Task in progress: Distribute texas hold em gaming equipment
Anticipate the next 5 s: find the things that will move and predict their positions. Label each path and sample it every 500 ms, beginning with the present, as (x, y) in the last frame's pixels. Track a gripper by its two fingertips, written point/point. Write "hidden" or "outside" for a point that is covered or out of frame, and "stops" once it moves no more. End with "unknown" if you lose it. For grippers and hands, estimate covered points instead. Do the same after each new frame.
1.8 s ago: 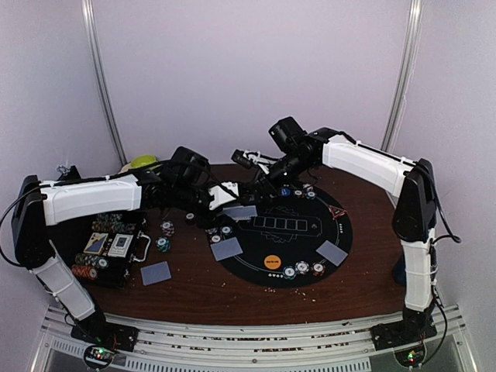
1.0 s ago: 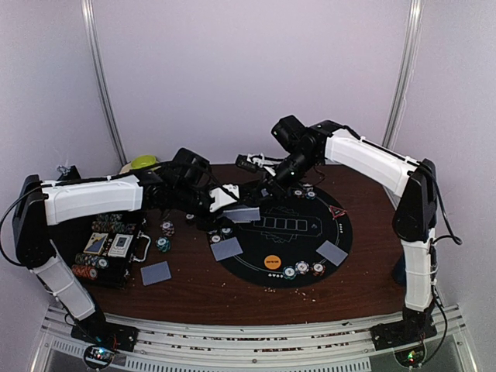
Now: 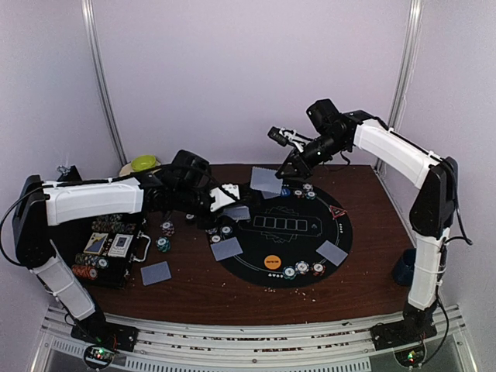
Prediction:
blue-backed playing card: (267, 180) (265, 161) (274, 183) (271, 179) (269, 183) (268, 184) (269, 188) (269, 189) (269, 189) (269, 189) hidden
right gripper: (277, 175)/(277, 177) (273, 161)/(274, 163) (280, 183)/(281, 185) (277, 178)/(278, 181) (274, 182)/(275, 185) (272, 183)/(273, 186) (273, 187)/(274, 191) (270, 175)/(272, 179) (265, 165)/(268, 169) (256, 192)/(262, 201) (241, 204)/(245, 215)

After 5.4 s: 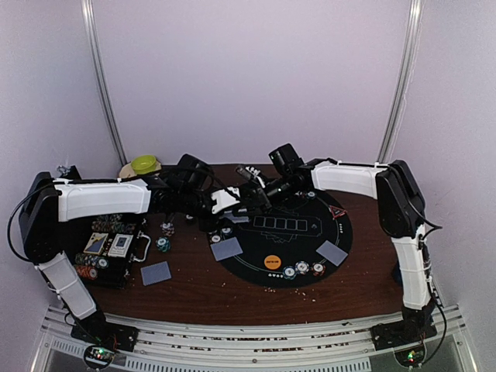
blue-backed playing card: (236, 216) (238, 214) (241, 212) (252, 192) (263, 172) (250, 201) (236, 231) (232, 241) (229, 246) stops
right gripper: (239, 205)/(244, 215) (242, 205)/(245, 211) (244, 205)/(246, 208) (258, 187)/(259, 190) (271, 169)/(273, 172) (256, 195)/(257, 198) (242, 224)/(244, 227) (238, 235)/(239, 237) (235, 239)/(236, 242) stops

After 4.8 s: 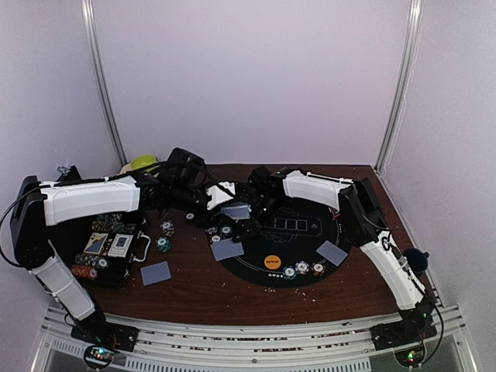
blue-backed playing card: (227, 249) (229, 244) (231, 241) (232, 241) (232, 240) (232, 240) (232, 241) (231, 248) (229, 252) stops
right gripper: (232, 239)/(235, 241) (233, 236)/(235, 238) (233, 230)/(236, 232) (234, 229)/(237, 231) (232, 227)/(236, 228) (231, 230)/(235, 232) (231, 235)/(234, 238) (232, 242)/(235, 245) (232, 246)/(235, 249) (235, 238)/(239, 241) (256, 200)/(266, 206)

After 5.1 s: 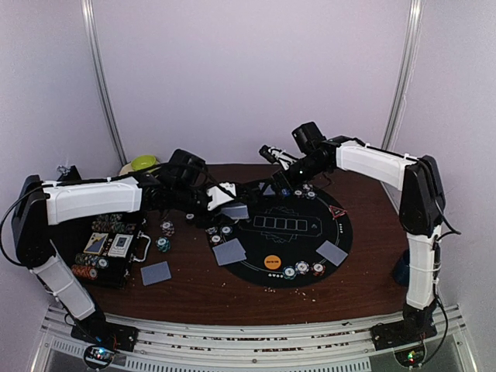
blue-backed playing card: (235, 211) (235, 214) (235, 216) (236, 215) (239, 216) (241, 217) (241, 217) (243, 217) (257, 213) (295, 211) (324, 224)
right gripper: (260, 192)/(271, 198) (240, 201)/(245, 211) (235, 208)/(242, 215) (237, 208)/(241, 212) (243, 211)/(246, 214) (246, 212)/(249, 215) (248, 212)/(250, 215) (252, 210)/(253, 213) (267, 205)/(269, 207) (305, 209)/(306, 211) (334, 223)/(335, 225)

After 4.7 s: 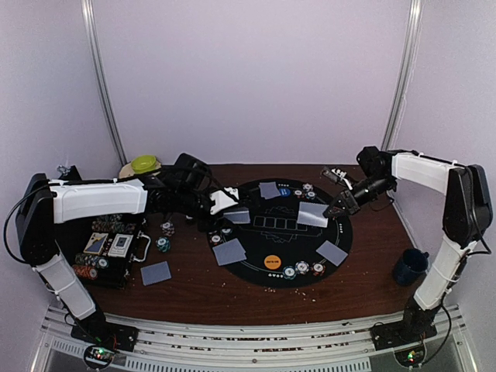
blue-backed playing card: (313, 215) (329, 228) (336, 240) (333, 246) (334, 249) stops
right gripper: (323, 213)/(325, 215) (339, 228)/(340, 230) (345, 240)/(346, 242) (343, 246)/(345, 249) (347, 226)/(351, 230) (331, 202)/(337, 207) (285, 198)/(291, 206) (248, 207)/(252, 217) (240, 211)/(245, 218) (245, 215)/(248, 219) (250, 215)/(252, 218)

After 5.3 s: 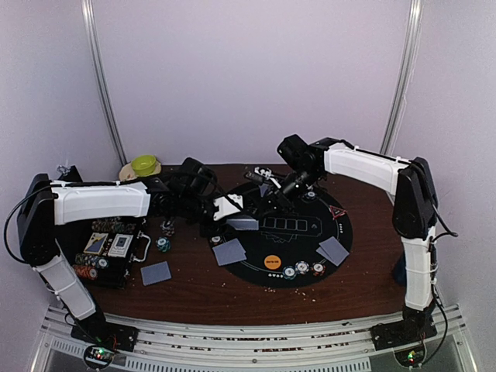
deck of blue-backed cards: (239, 223) (237, 219) (228, 208) (223, 201) (217, 194) stops
blue-backed playing card: (244, 223) (262, 202) (281, 169) hidden hidden hidden hidden hidden hidden hidden (252, 219)
left gripper: (239, 217)/(236, 227) (237, 212)/(234, 223) (228, 202)/(225, 212) (222, 194)/(220, 205) (215, 187)/(214, 198) stops
right gripper: (253, 215)/(255, 218) (273, 198)/(275, 201) (291, 169)/(293, 171) (279, 191)/(282, 193) (267, 213)/(270, 215) (262, 225)/(265, 226) (265, 224)/(268, 226) (261, 231)/(264, 232) (257, 233)/(260, 235) (256, 231)/(261, 234) (258, 222)/(266, 227)

